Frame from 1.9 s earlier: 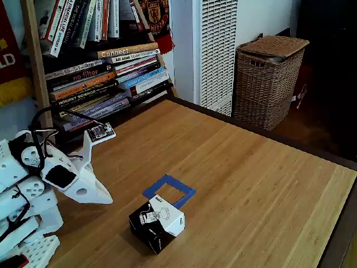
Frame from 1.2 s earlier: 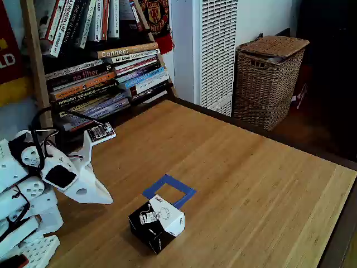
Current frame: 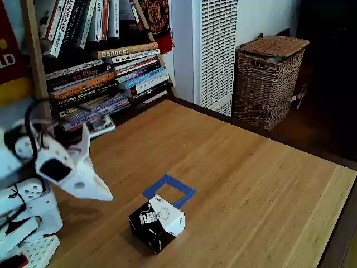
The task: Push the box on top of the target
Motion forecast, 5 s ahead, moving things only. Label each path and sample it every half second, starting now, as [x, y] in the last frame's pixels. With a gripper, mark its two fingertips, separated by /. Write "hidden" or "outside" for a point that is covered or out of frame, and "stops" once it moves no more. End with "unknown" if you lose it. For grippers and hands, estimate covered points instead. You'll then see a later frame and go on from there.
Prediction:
black and white box: [157, 223] [157, 223] [157, 223] [157, 223] [157, 223] [159, 222] [161, 221] [168, 213] [166, 217] [166, 217] [168, 214]
gripper: [111, 200]/[111, 200] [109, 195]/[109, 195] [118, 216]/[118, 216] [127, 231]/[127, 231] [138, 237]/[138, 237] [145, 245]/[145, 245] [144, 243]/[144, 243] [153, 236]/[153, 236] [153, 240]/[153, 240] [150, 251]/[150, 251] [154, 236]/[154, 236]

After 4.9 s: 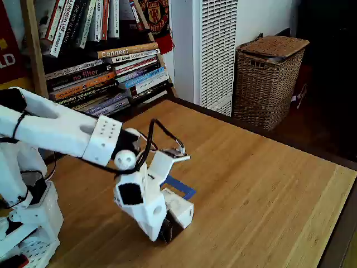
black and white box: [167, 216] [172, 209] [179, 204] [187, 200] [191, 197] stops
gripper: [153, 238]/[152, 238] [157, 231]/[157, 231] [169, 227]/[168, 227] [176, 221]/[176, 221] [179, 219]/[179, 219] [173, 224]/[173, 224] [158, 217]/[158, 216] [179, 202]/[179, 202] [199, 193]/[199, 193] [208, 191]/[208, 191] [214, 207]/[214, 207]

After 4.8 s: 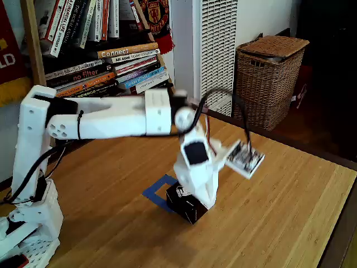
black and white box: [191, 197] [191, 197] [190, 196] [183, 193] [179, 190] [173, 187] [171, 186] stops
gripper: [211, 202]/[211, 202] [226, 205]/[226, 204] [223, 211]/[223, 210] [209, 211]/[209, 211] [205, 205]/[205, 205] [197, 201]/[198, 201] [194, 198]/[194, 198] [205, 192]/[205, 192] [177, 170]/[177, 170] [147, 161]/[147, 160] [132, 158]/[132, 158]

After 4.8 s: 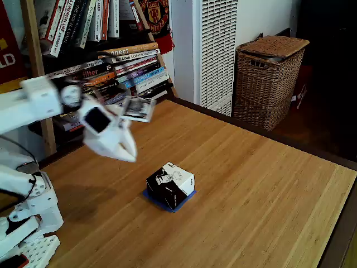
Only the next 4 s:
gripper: [136, 161]/[136, 161] [126, 163]/[126, 162] [118, 180]/[118, 179] [115, 191]/[115, 190] [115, 193]/[115, 192] [115, 196]/[115, 196] [110, 202]/[110, 202] stops

